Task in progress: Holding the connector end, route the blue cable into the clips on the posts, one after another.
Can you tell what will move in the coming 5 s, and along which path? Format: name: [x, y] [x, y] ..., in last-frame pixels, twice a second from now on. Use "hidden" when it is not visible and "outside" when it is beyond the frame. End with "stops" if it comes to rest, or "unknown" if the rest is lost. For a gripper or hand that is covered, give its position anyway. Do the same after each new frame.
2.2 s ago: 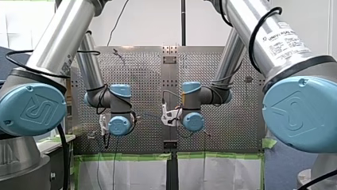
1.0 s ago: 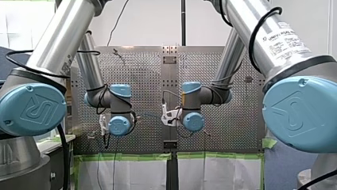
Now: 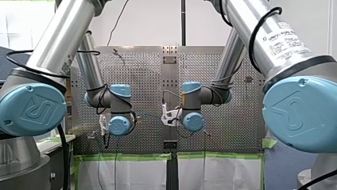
blue cable: [116, 150] [116, 150] [116, 150] [116, 150] [116, 150] [116, 150] [114, 148] [112, 146] [110, 144] [111, 140] [110, 134]
robot's left gripper: [133, 116] [133, 116] [133, 116] [133, 116] [133, 116] [133, 116] [133, 116] [131, 112] [130, 108] [130, 101] [124, 93]
robot's right gripper: [180, 113] [180, 113] [180, 113] [180, 113] [180, 113] [180, 113] [180, 113] [177, 121] [179, 134] [177, 127] [169, 111]

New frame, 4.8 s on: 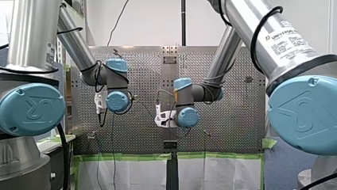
blue cable: [112, 136] [107, 129] [107, 120] [106, 114] [105, 110] [98, 106] [94, 106] [96, 105] [95, 104] stops
robot's left gripper: [128, 96] [123, 88] [122, 72] [120, 63] [117, 61] [112, 54] [111, 54] [106, 54] [108, 50] stops
robot's right gripper: [173, 119] [165, 98] [158, 75] [156, 62] [152, 59] [150, 56] [148, 57] [146, 53] [143, 50] stops

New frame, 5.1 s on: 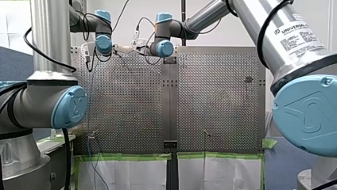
blue cable: [92, 104] [94, 104] [95, 105] [96, 105] [97, 106] [98, 107] [99, 108] [101, 108] [105, 108] [108, 108] [111, 108]
robot's left gripper: [107, 51] [108, 53] [108, 52] [106, 53] [108, 55] [108, 58] [107, 58] [107, 60] [106, 60] [107, 65] [108, 69]
robot's right gripper: [141, 49] [144, 50] [149, 51] [151, 52] [155, 53] [156, 56] stops

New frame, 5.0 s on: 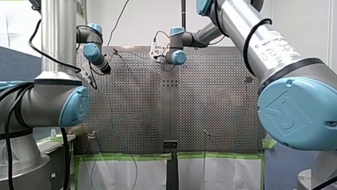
robot's left gripper: [108, 69] [108, 62] [111, 51] [112, 52] [115, 48] [116, 47] [115, 47] [117, 48] [124, 46] [130, 46] [131, 51]

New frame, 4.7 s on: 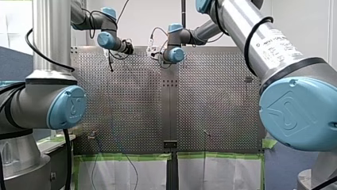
blue cable: [112, 106] [112, 106] [110, 106] [110, 106] [110, 106] [108, 106] [108, 106] [108, 106] [109, 106] [107, 104] [105, 103]
robot's left gripper: [132, 49] [131, 51] [130, 54] [130, 54] [127, 54] [127, 54] [126, 54] [128, 54] [133, 62] [140, 72] [147, 82]
robot's right gripper: [154, 54] [154, 54] [155, 55] [155, 55] [154, 55] [154, 55] [154, 55] [155, 58] [157, 68] [162, 78] [167, 89]

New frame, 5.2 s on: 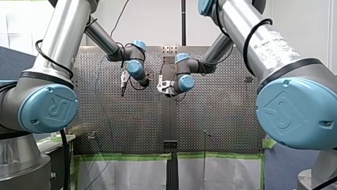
blue cable: [105, 102] [107, 101] [108, 101] [107, 99] [110, 97] [110, 96] [112, 96] [114, 97] [119, 98] [122, 98] [123, 98]
robot's left gripper: [147, 83] [152, 93] [154, 106] [163, 115] [168, 121] [172, 122] [181, 133] [178, 136] [189, 144] [196, 143] [201, 134]
robot's right gripper: [169, 93] [174, 102] [179, 109] [184, 120] [192, 126] [200, 131] [205, 133] [215, 136] [224, 137] stops

